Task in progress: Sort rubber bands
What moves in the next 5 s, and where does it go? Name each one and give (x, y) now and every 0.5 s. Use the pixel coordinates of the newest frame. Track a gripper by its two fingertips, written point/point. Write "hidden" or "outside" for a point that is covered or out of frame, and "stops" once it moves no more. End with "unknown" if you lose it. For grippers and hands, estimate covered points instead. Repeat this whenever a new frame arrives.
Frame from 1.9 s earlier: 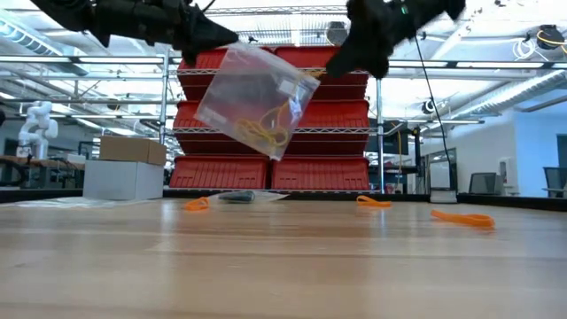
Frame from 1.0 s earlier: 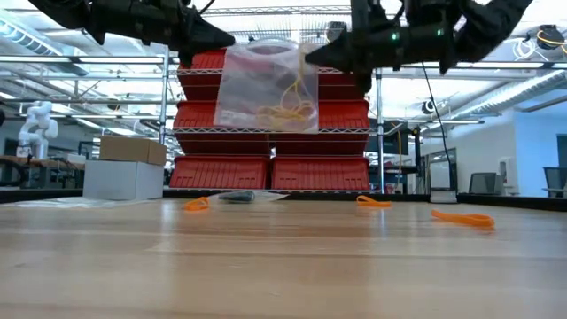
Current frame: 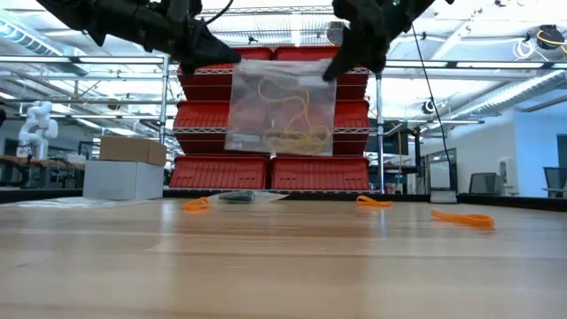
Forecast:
clear zip bag with yellow rubber bands: (281, 107) (309, 131) (298, 164) (286, 196) (282, 209) (289, 209) (308, 207) (317, 207) (294, 209) (294, 209) (301, 209)
robot's left gripper: (238, 59)/(239, 59) (232, 75)/(235, 69) (228, 82)/(232, 78) (226, 87)/(230, 83) (226, 88)/(227, 83) (225, 89)/(225, 85) (218, 99)/(220, 97) (215, 100)/(218, 99) (215, 101)/(218, 99) (212, 103)/(218, 101) (212, 108)/(217, 107)
robot's right gripper: (325, 80)/(325, 80) (342, 94)/(342, 94) (351, 111)/(351, 111) (310, 128)/(310, 134) (292, 161)/(292, 161) (280, 205)/(279, 205) (328, 207)/(328, 207) (367, 213)/(367, 213) (288, 160)/(291, 161) (277, 192)/(280, 193) (262, 203)/(265, 206)

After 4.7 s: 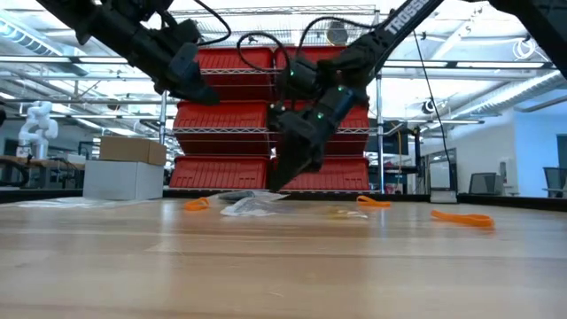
clear zip bag with yellow rubber bands: (294, 209) (305, 210) (309, 209) (285, 207) (285, 207) (285, 207) (282, 204) (293, 149) (312, 139) (310, 185) (302, 197)
robot's left gripper: (211, 104)/(217, 102) (213, 115)/(218, 114) (221, 109)/(226, 106) (225, 104)/(226, 104) (229, 100)/(229, 100) (229, 103)/(229, 103) (231, 98)/(231, 98) (237, 82)/(237, 82) (235, 85)/(235, 85) (233, 91)/(233, 91) (231, 95)/(232, 95)
robot's right gripper: (268, 187)/(271, 190) (257, 205)/(260, 209) (259, 188)/(259, 188) (299, 114)/(299, 114) (269, 165)/(272, 170) (265, 198)/(272, 202) (270, 201)/(270, 201) (292, 92)/(292, 92) (304, 77)/(304, 77) (346, 164)/(346, 164) (337, 163)/(343, 170)

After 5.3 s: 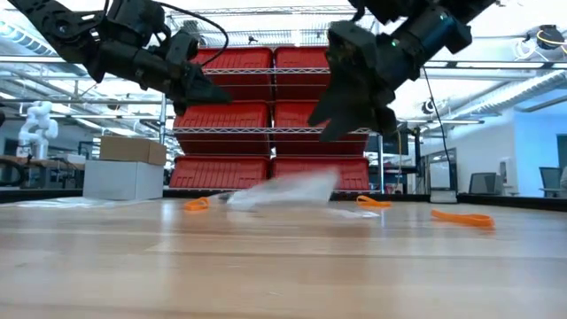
clear zip bag with yellow rubber bands: (297, 198) (298, 206) (297, 203) (297, 171) (299, 124) (296, 114) (293, 104) (290, 100) (285, 107) (281, 113) (304, 119)
robot's left gripper: (230, 100)/(230, 99) (229, 102)/(229, 101) (229, 100)/(230, 100) (235, 81)/(235, 81) (239, 57)/(236, 48) (248, 70)/(245, 57) (247, 59)/(247, 58) stops
robot's right gripper: (309, 123)/(319, 139) (287, 171)/(301, 176) (284, 198)/(293, 200) (287, 134)/(287, 134) (303, 55)/(303, 55) (298, 47)/(298, 47) (297, 46)/(297, 46) (272, 16)/(276, 23) (253, 45)/(256, 53) (250, 56)/(250, 57) (276, 71)/(276, 72)

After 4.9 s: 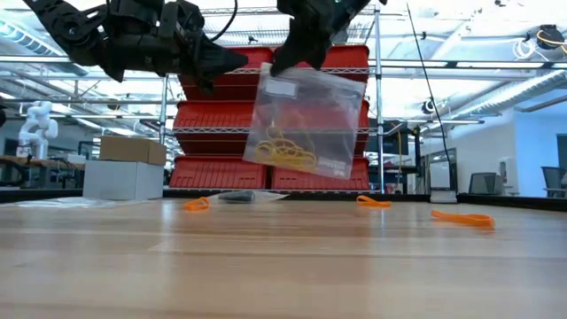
clear zip bag with yellow rubber bands: (305, 121) (299, 113) (299, 113) (303, 115) (291, 124) (277, 121) (279, 127) (282, 144) (273, 176) (274, 196) (279, 206)
robot's left gripper: (247, 60)/(247, 60) (250, 67)/(249, 61) (270, 69)/(269, 58) (267, 65)/(267, 65) (267, 67)/(267, 67) (262, 57)/(262, 57) (258, 67)/(258, 67) (251, 91)/(251, 91) (245, 144)/(245, 144) (240, 142)/(244, 140) (170, 158)/(178, 159)
robot's right gripper: (272, 70)/(272, 71) (268, 61)/(269, 62) (268, 60)/(268, 61) (270, 63)/(270, 63) (284, 76)/(284, 76) (319, 99)/(319, 100) (343, 108)/(342, 109) (349, 112)/(349, 112) (339, 114)/(339, 115) stops

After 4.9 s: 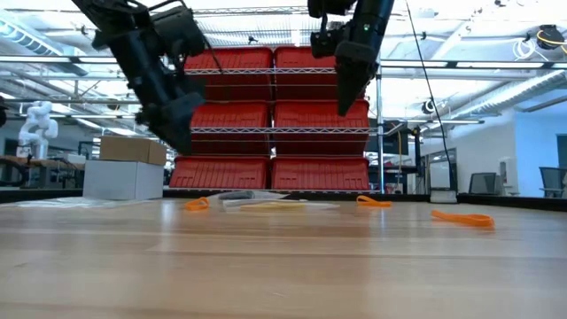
empty clear zip bag: (78, 203) (80, 203) (83, 203) (85, 203) (122, 204) (129, 204) (129, 204) (137, 203) stops
robot's left gripper: (183, 153)/(189, 154) (131, 165)/(141, 167) (124, 193)/(133, 198) (124, 214)/(127, 216) (152, 175)/(152, 175) (140, 166)/(140, 167) (125, 207)/(122, 217) (133, 207)/(133, 207) (134, 151)/(134, 151) (152, 78)/(152, 78) (145, 65)/(145, 65)
robot's right gripper: (340, 114)/(341, 115) (337, 110)/(338, 110) (335, 106)/(335, 108) (333, 103)/(332, 104) (331, 96)/(330, 98) (315, 88)/(317, 93) (300, 86)/(303, 93) (294, 79)/(297, 86) (270, 48)/(273, 58) (182, 131)/(190, 127) (165, 203)/(171, 192)

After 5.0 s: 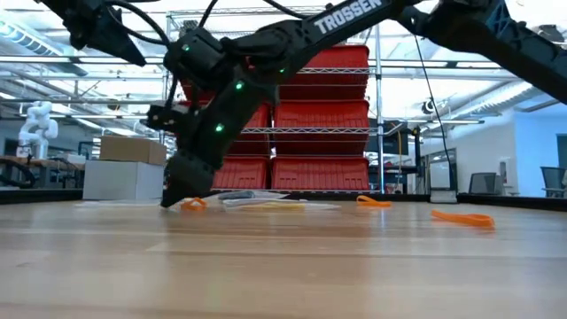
empty clear zip bag: (138, 204) (146, 187) (176, 180) (217, 200) (215, 203) (213, 201) (222, 161) (229, 82) (230, 46) stops
robot's left gripper: (145, 65)/(145, 65) (144, 68)/(144, 68) (143, 64)/(143, 64) (141, 54)/(141, 54) (141, 53)/(142, 53) (141, 54)/(141, 54) (143, 34)/(143, 34) outside outside outside outside
robot's right gripper: (165, 203)/(171, 192) (171, 201)/(172, 201) (186, 121)/(186, 121) (237, 42)/(237, 42) (201, 138)/(207, 138) (205, 210)/(211, 204) (208, 142)/(208, 142) outside outside outside outside

